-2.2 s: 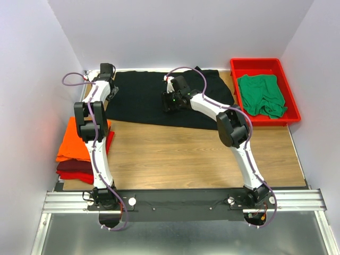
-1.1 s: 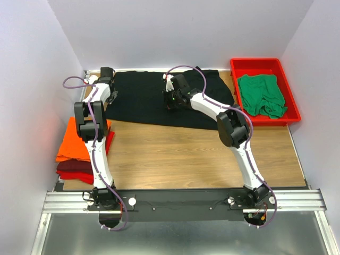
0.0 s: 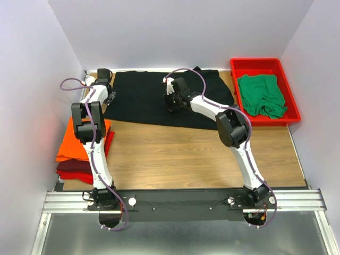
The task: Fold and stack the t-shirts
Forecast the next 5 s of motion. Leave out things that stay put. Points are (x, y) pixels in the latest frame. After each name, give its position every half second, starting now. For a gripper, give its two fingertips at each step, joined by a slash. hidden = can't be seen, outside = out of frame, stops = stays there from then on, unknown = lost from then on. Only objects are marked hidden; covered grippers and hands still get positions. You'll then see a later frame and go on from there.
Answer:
black t-shirt: (171, 98) (171, 98) (171, 98) (171, 98) (172, 98) (171, 99) (169, 100) (168, 100) (168, 101) (169, 105) (170, 108)
robot's left gripper: (109, 102)/(109, 102) (109, 102)/(109, 102) (109, 101)/(109, 101) (105, 102)/(110, 95) (109, 118)/(113, 111) (106, 118)/(109, 113) (105, 116)/(105, 116) (101, 118)/(101, 118) (101, 119)/(101, 119) (100, 125)/(100, 125) (96, 128)/(100, 121)
robot's right gripper: (165, 109)/(165, 109) (164, 107)/(164, 107) (163, 104)/(163, 104) (163, 103)/(175, 99) (188, 100)/(201, 102) (197, 117)/(210, 120) (217, 122)/(230, 128) (220, 123)/(231, 129) (223, 128)/(223, 128) (228, 135)/(228, 135) (224, 128)/(232, 132)

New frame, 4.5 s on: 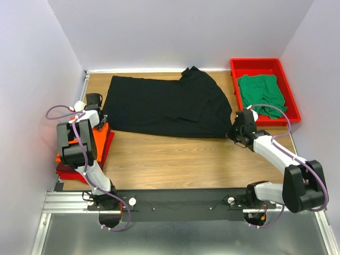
robot's left gripper: (100, 125)/(100, 125) (96, 129)/(101, 122) (104, 106)/(110, 100) (121, 101)/(129, 97) (123, 100)/(131, 96) (125, 100)/(132, 97) stops
robot's right gripper: (228, 134)/(228, 134) (224, 130)/(232, 134) (203, 117)/(210, 120) (194, 122)/(200, 124) (194, 120)/(195, 120) (189, 109)/(189, 109) (183, 102)/(186, 103) (180, 95)/(186, 96) (193, 111)/(198, 112) (195, 113)/(200, 114) (190, 105)/(195, 105)

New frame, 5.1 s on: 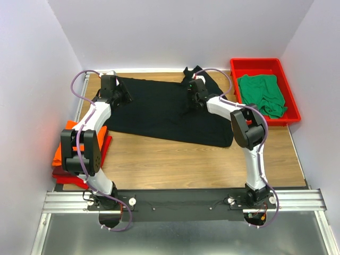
black t-shirt: (170, 108) (170, 108) (170, 108) (170, 108) (170, 108) (170, 108) (171, 108) (176, 108) (178, 109) (180, 110) (181, 117)
robot's left gripper: (126, 102)/(133, 98) (126, 101)/(133, 98) (117, 74)/(123, 69) (108, 79)/(118, 72) (108, 80)/(118, 72) (112, 86)/(122, 77) (115, 118)/(125, 109) (118, 120)/(128, 111) (120, 129)/(129, 120) (120, 135)/(128, 125) (119, 143)/(127, 132)
robot's right gripper: (188, 104)/(194, 104) (182, 101)/(194, 101) (201, 76)/(213, 79) (194, 80)/(206, 83) (198, 86)/(209, 89) (195, 101)/(207, 105) (201, 129)/(213, 133) (214, 124)/(225, 130) (218, 123)/(229, 130) (218, 125)/(230, 132) (218, 131)/(229, 139)

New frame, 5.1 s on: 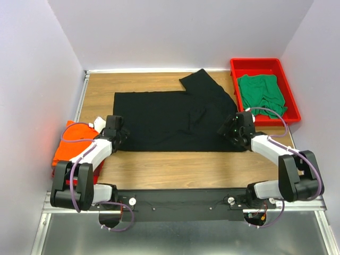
black t-shirt: (181, 117) (180, 121) (180, 122) (180, 122) (180, 122) (180, 122) (180, 122) (180, 122) (179, 120) (179, 114) (177, 106)
robot's left gripper: (118, 144)/(127, 134) (116, 118)/(125, 107) (114, 95)/(123, 88) (114, 96)/(120, 91) (115, 97)/(119, 95) (114, 96)/(117, 94) (114, 95)/(118, 92) (113, 95)/(117, 92) (116, 94)/(116, 94) (117, 90)/(117, 90) (117, 70)/(117, 70)
robot's right gripper: (217, 132)/(229, 140) (214, 117)/(226, 125) (201, 82)/(212, 86) (200, 84)/(211, 86) (199, 85)/(210, 88) (203, 82)/(215, 84) (206, 84)/(216, 86) (208, 85)/(213, 86) (210, 85)/(211, 86) (211, 80)/(211, 80) (214, 67)/(214, 67)

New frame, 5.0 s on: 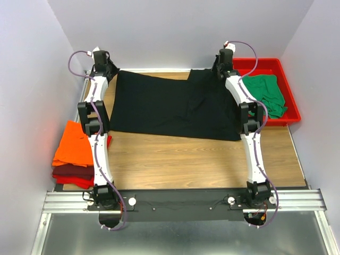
black t-shirt: (177, 105) (176, 106) (176, 108) (175, 111) (175, 113) stops
robot's left gripper: (117, 70)/(117, 70) (115, 73)/(115, 73) (114, 79)/(114, 79) (112, 82)/(112, 82) (110, 85)/(110, 85) (111, 91)/(111, 91) (112, 98)/(112, 98) (112, 101)/(112, 101) (111, 99)/(111, 99) (109, 105)/(114, 100) (115, 93)/(119, 90)
robot's right gripper: (214, 67)/(214, 67) (216, 76)/(216, 76) (220, 82)/(220, 82) (221, 91)/(221, 91) (220, 97)/(220, 97) (220, 103)/(220, 103) (220, 109)/(220, 109) (220, 111)/(220, 111) (221, 110)/(221, 110) (216, 111)/(223, 115) (210, 99)/(218, 102)

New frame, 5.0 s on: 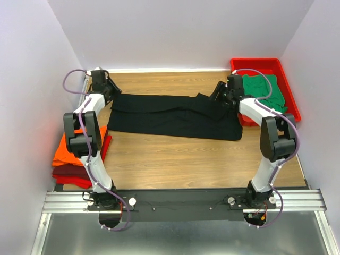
robot's left gripper: (116, 94)/(120, 91) (121, 101)/(124, 99) (120, 98)/(123, 96) (122, 95)/(125, 92) (122, 83)/(126, 80) (128, 89)/(132, 86) (133, 90)/(137, 87) (151, 98)/(156, 96) (172, 112)/(177, 111) (183, 121)/(188, 121) (184, 125)/(189, 125)
robot's right gripper: (210, 98)/(218, 102) (204, 95)/(212, 98) (197, 85)/(205, 87) (194, 93)/(199, 94) (196, 94)/(196, 94) (195, 95)/(195, 95) (190, 108)/(190, 108) (185, 106)/(195, 108) (203, 96)/(213, 98) (204, 100)/(207, 101) (209, 108)/(209, 108)

